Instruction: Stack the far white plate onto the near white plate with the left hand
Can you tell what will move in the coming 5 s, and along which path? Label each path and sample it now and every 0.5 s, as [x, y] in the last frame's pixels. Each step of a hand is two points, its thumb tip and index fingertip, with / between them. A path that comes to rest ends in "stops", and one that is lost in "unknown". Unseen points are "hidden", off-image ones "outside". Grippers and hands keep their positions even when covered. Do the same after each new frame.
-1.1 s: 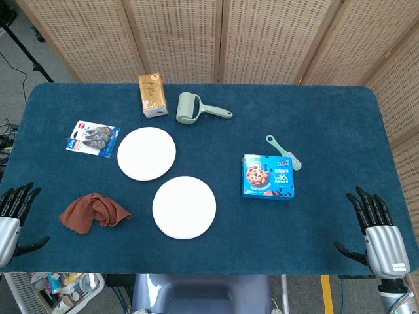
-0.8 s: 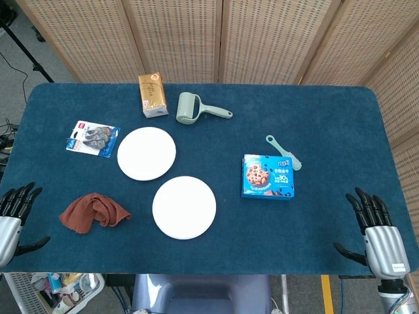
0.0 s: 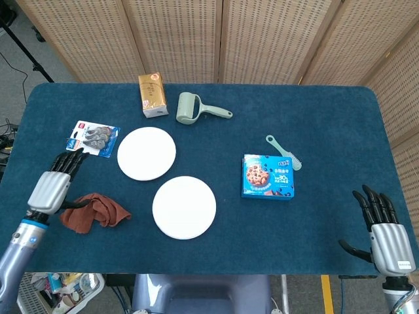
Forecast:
white round plate: [147, 154] [147, 154] [147, 154] [147, 153] [148, 150] [149, 150] [159, 156] [174, 173] [185, 187] [184, 199] [183, 205]
left robot hand: [90, 200]/[89, 154] [120, 188]/[121, 145] [132, 187]/[136, 152] [136, 184]/[140, 162] [136, 176]/[139, 169] [137, 173]/[140, 166] [146, 172]/[150, 166] [162, 184]/[166, 180] [173, 198]/[178, 195] [162, 212]/[167, 208] [152, 228]/[165, 203]
right robot hand: [339, 241]/[354, 191] [343, 237]/[358, 188] [344, 236]/[359, 187] [344, 235]/[361, 186] [344, 235]/[360, 187] [343, 236]/[358, 187] stops

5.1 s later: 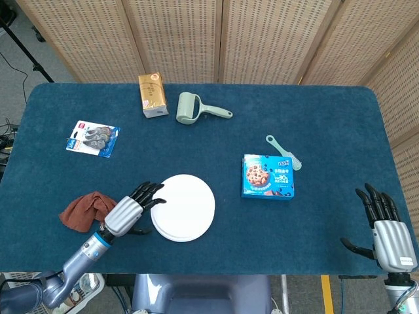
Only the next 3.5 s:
left robot hand: [151, 231]/[166, 201] [143, 235]/[161, 199] [147, 244]/[169, 209] [152, 249]/[177, 216] [152, 254]/[178, 222] [151, 260]/[179, 228] [153, 252]/[180, 218] [106, 225]/[115, 184]
right robot hand: [341, 239]/[356, 189] [340, 239]/[355, 190] [338, 239]/[352, 190] [337, 240]/[350, 190] stops

